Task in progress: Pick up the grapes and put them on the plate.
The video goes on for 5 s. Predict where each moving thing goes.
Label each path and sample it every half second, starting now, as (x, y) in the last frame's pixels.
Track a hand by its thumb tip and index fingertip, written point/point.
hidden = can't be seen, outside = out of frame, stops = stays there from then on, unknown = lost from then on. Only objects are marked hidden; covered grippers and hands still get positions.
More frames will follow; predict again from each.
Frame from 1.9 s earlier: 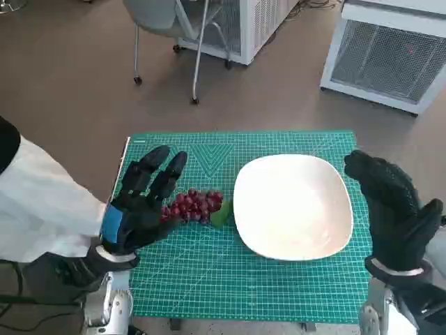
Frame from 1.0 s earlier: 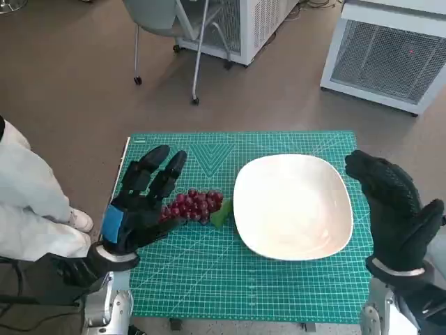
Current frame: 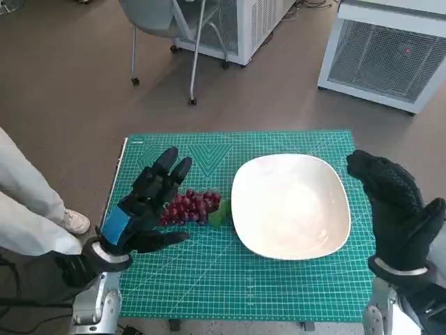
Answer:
left robot hand: (188, 235)/(190, 159) (188, 233)/(193, 160) (187, 230)/(196, 161) (187, 228)/(199, 163) (191, 225)/(204, 167) (194, 223)/(207, 171) (196, 222)/(207, 178) (197, 221)/(207, 184) (197, 221)/(208, 183) (195, 216)/(207, 179) (193, 213)/(206, 180)

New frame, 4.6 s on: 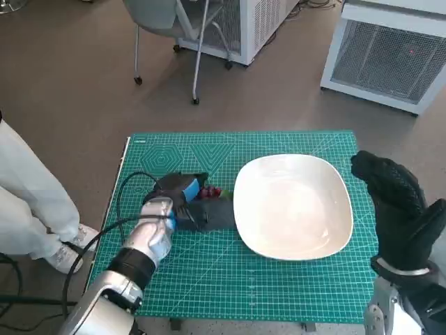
bunch of red grapes: (193, 202) (190, 201) (186, 199) (186, 199) (185, 197) (184, 187) (167, 184) (162, 185) (163, 186) (169, 189) (190, 182)
left robot hand: (195, 215)/(207, 177) (193, 212)/(206, 180) (191, 209)/(206, 184) (191, 209)/(206, 184) (190, 207)/(206, 183) (187, 193)/(203, 174) (172, 185)/(191, 164) (168, 185)/(187, 165) (170, 186)/(189, 167) (174, 189)/(193, 170) (197, 181)/(217, 163)

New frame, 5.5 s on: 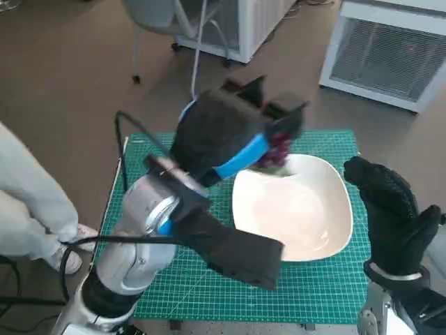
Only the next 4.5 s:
bunch of red grapes: (262, 147) (294, 152) (296, 161) (276, 199) (282, 192) stops
left robot hand: (268, 148)/(295, 135) (303, 154)/(334, 137) (300, 162)/(340, 143) (293, 176)/(351, 136) (295, 181)/(347, 127) (266, 177)/(290, 105) (192, 172)/(187, 113) (197, 185)/(192, 124) (202, 198)/(197, 134) (207, 211)/(201, 145)
right robot hand: (436, 207)/(348, 162) (444, 216)/(355, 169) (445, 217)/(359, 172) (445, 217)/(361, 174) (445, 217)/(362, 174) (445, 217)/(364, 170) (445, 216)/(363, 165) (445, 212)/(361, 164) (445, 208)/(358, 163) (444, 204)/(356, 161)

